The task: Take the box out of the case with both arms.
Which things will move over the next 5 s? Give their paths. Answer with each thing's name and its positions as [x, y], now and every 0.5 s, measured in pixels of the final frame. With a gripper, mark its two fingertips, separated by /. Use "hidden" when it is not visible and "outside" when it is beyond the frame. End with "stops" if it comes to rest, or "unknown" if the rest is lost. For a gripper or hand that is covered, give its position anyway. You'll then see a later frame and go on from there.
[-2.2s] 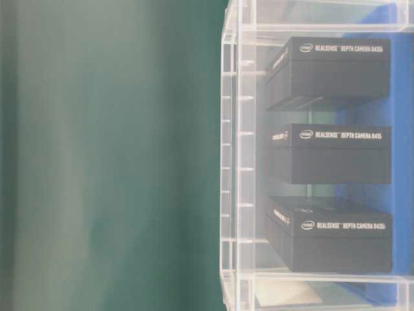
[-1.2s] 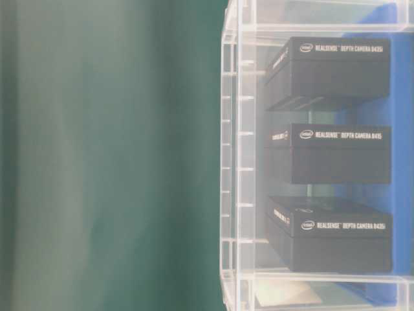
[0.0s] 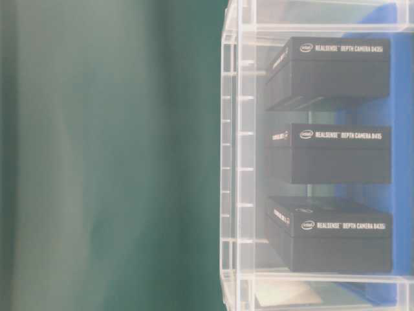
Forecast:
left gripper: outside outside outside outside outside outside outside [163, 259]/[163, 300] [185, 213]/[187, 272] [201, 187]/[205, 245] [204, 185]/[207, 243]
right gripper: outside outside outside outside outside outside outside [180, 60]/[187, 19] [190, 102]/[199, 52] [203, 110]/[212, 59] [205, 111]/[213, 60]

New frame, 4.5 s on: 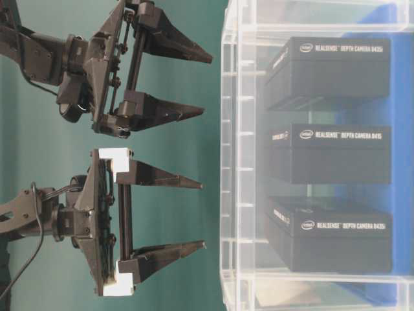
left gripper: [202, 186]/[205, 244] [204, 185]/[207, 243] [206, 185]/[208, 242] [206, 185]/[208, 242] [216, 189]/[217, 246] [232, 191]/[232, 248] [261, 192]/[263, 248] [279, 199]/[282, 255] [283, 196]/[288, 252] [285, 199]/[288, 253] [287, 201]/[288, 254]
right gripper: [204, 110]/[212, 60] [205, 111]/[213, 60] [206, 111]/[214, 60] [206, 112]/[214, 60] [215, 106]/[221, 54] [230, 102]/[235, 50] [259, 107]/[265, 54] [276, 114]/[283, 64] [279, 116]/[287, 67] [282, 109]/[288, 59] [284, 105]/[289, 55]

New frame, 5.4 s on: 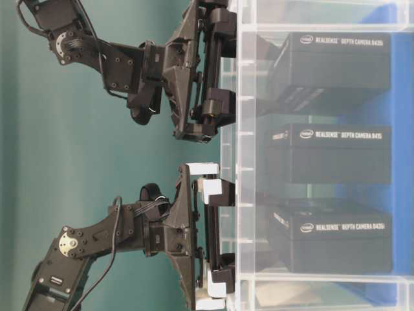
black RealSense D435i box: [331, 236] [330, 235] [316, 233] [243, 224] [167, 224] [125, 222] [117, 218] stops
black RealSense D435i box: [329, 73] [329, 72] [317, 69] [242, 71] [168, 70] [122, 72] [113, 73] [112, 73] [112, 73] [112, 73] [106, 68]
left gripper: [287, 201]/[289, 254] [285, 201]/[287, 254] [265, 202]/[266, 255] [199, 191]/[202, 245] [131, 193]/[130, 248] [94, 191]/[90, 248] [87, 187]/[83, 244] [87, 187]/[83, 244] [88, 187]/[83, 244] [88, 187]/[83, 244] [86, 185]/[78, 245]
right gripper: [284, 105]/[289, 55] [284, 104]/[289, 54] [264, 100]/[268, 48] [196, 103]/[202, 50] [124, 102]/[130, 49] [81, 103]/[86, 50] [71, 104]/[76, 51] [71, 104]/[76, 51] [71, 104]/[76, 51] [71, 104]/[76, 51] [64, 103]/[67, 45]

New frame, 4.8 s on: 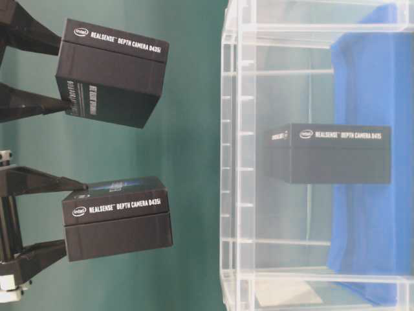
black RealSense D435i box: [118, 218] [116, 224] [106, 253] [100, 275] [107, 278] [110, 279] [110, 279] [128, 283] [239, 291] [344, 288] [385, 282]
black RealSense D435i box: [112, 73] [98, 60] [70, 42] [55, 23] [58, 23] [59, 23] [59, 23] [71, 21] [203, 19] [329, 27] [373, 36]
left gripper: [88, 187]/[83, 244] [83, 183]/[71, 246] [69, 194]/[51, 285] [37, 231]/[23, 310] [46, 235]/[30, 310] [49, 236]/[32, 310] [49, 235]/[32, 310] [65, 249]/[50, 310] [172, 270]/[161, 310] [320, 271]/[315, 310] [408, 266]/[406, 310]
right gripper: [71, 104]/[76, 51] [55, 100]/[53, 36] [14, 71]/[13, 0] [0, 30]/[0, 0] [0, 29]/[0, 0] [0, 29]/[0, 0] [0, 29]/[0, 0] [0, 20]/[2, 0] [128, 13]/[135, 0] [301, 16]/[313, 0] [391, 21]/[405, 0]

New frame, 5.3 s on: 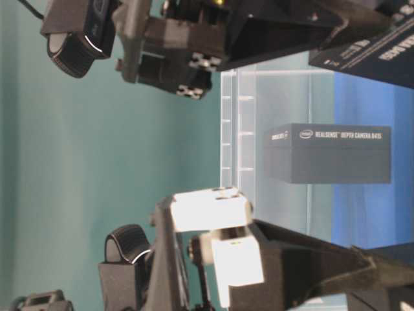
black RealSense D435i box: [389, 282] [402, 271] stops
black RealSense D435i box: [374, 38] [393, 32] [393, 38] stops
left gripper: [413, 273]/[413, 310] [413, 258]/[413, 310] [411, 248]/[411, 310] [209, 231]/[205, 310] [86, 239]/[82, 310] [86, 236]/[82, 310] [88, 266]/[83, 310] [89, 310]/[84, 310] outside outside outside
right gripper: [391, 23]/[406, 0] [387, 31]/[404, 0] [364, 43]/[379, 0] [168, 54]/[179, 0] [52, 51]/[63, 0] [51, 50]/[62, 0] [52, 50]/[62, 0] outside outside outside outside

